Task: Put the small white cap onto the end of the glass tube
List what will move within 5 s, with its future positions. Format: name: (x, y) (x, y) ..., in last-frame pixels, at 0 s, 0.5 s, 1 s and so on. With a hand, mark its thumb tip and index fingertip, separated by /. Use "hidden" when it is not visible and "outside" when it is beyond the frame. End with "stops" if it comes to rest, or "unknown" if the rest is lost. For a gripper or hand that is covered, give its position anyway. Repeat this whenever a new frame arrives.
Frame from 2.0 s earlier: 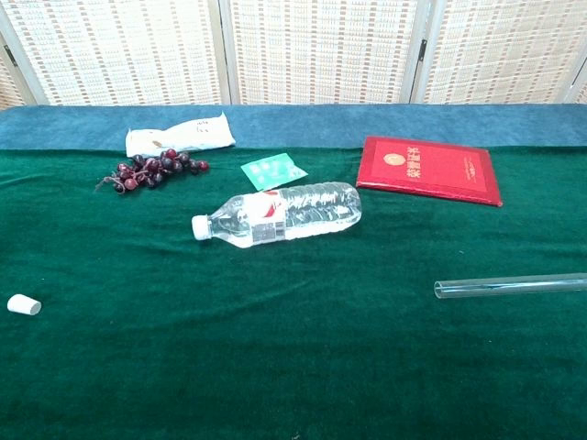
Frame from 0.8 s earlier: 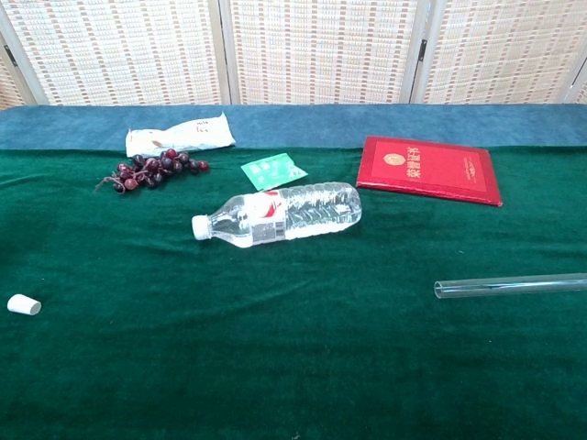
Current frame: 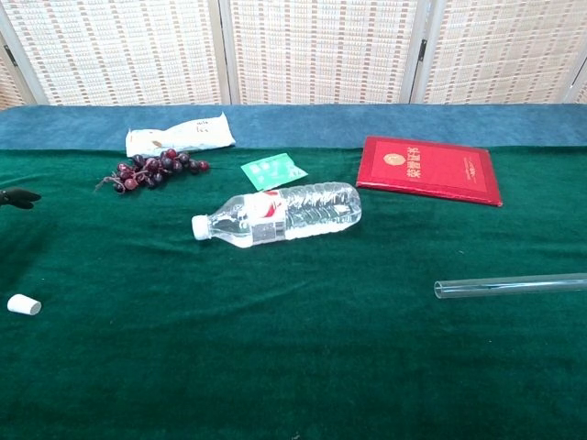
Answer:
small white cap: (24, 304) (26, 305) (35, 304) (39, 306) (39, 306) (39, 306) (39, 306) (39, 306) (39, 306) (39, 305) (37, 289)
left robot hand: (0, 294)/(41, 196) (16, 297)/(58, 199) (35, 291)/(73, 196) (32, 289)/(74, 188) (13, 281)/(58, 196) (10, 287)/(52, 235) (32, 308)/(60, 271) (37, 318)/(55, 290) (36, 317)/(49, 294) (33, 315)/(43, 296) (32, 295)/(40, 279)

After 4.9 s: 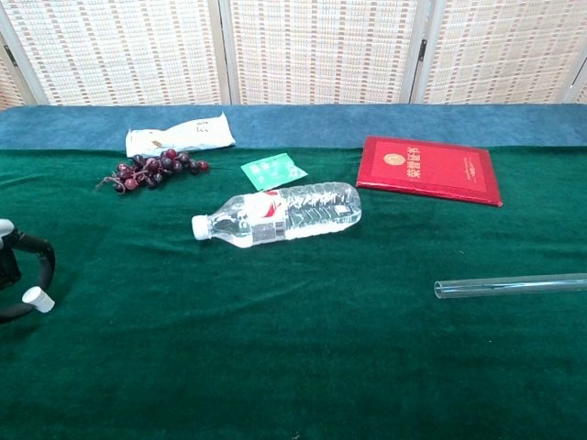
small white cap: (39, 299) (33, 262) (27, 272) (26, 276) (22, 278) (19, 275) (20, 262) (22, 200) (29, 129) (72, 110) (104, 118)
clear glass tube: (526, 285) (526, 285) (526, 285) (526, 285) (527, 286) (522, 287) (513, 286) (452, 267) (374, 240) (294, 212) (259, 203)
left robot hand: (34, 305)/(41, 290) (28, 269)/(37, 251) (22, 279)/(29, 262) (20, 282)/(28, 266) (17, 284)/(25, 267) (14, 281)/(22, 265) (14, 268)/(21, 252) (15, 206)/(22, 189) (20, 136)/(28, 116) (62, 117)/(70, 95) (93, 125)/(103, 103)
right robot hand: outside outside (559, 269)/(546, 240) (524, 291)/(522, 265) (507, 296)/(511, 276) (497, 292)/(511, 276) (486, 289)/(503, 273) (428, 274)/(443, 253) (357, 250)/(370, 226) (278, 222)/(294, 201) (241, 212)/(260, 192)

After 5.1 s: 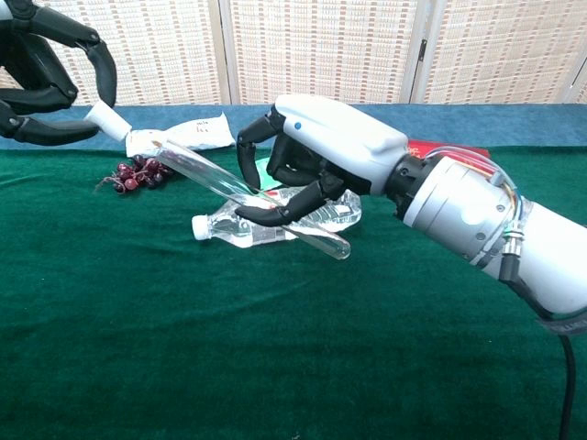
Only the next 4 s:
small white cap: (109, 121) (119, 127) (123, 128) (125, 128) (126, 133) (141, 147) (192, 214) (230, 284) (235, 310)
clear glass tube: (254, 202) (242, 201) (232, 200) (224, 197) (220, 198) (232, 205) (285, 243) (317, 285) (315, 284)
left robot hand: (98, 127)/(108, 105) (109, 134)/(119, 113) (113, 135)/(123, 114) (117, 137)/(126, 116) (120, 141)/(130, 121) (111, 141)/(134, 108) (76, 147)/(127, 52) (40, 150)/(85, 59) (33, 150)/(76, 59)
right robot hand: (236, 211)/(255, 192) (225, 212)/(246, 193) (216, 212)/(237, 193) (207, 209)/(229, 190) (200, 208)/(222, 189) (212, 217)/(234, 197) (263, 254)/(280, 233) (301, 293)/(305, 271) (309, 257)/(288, 249)

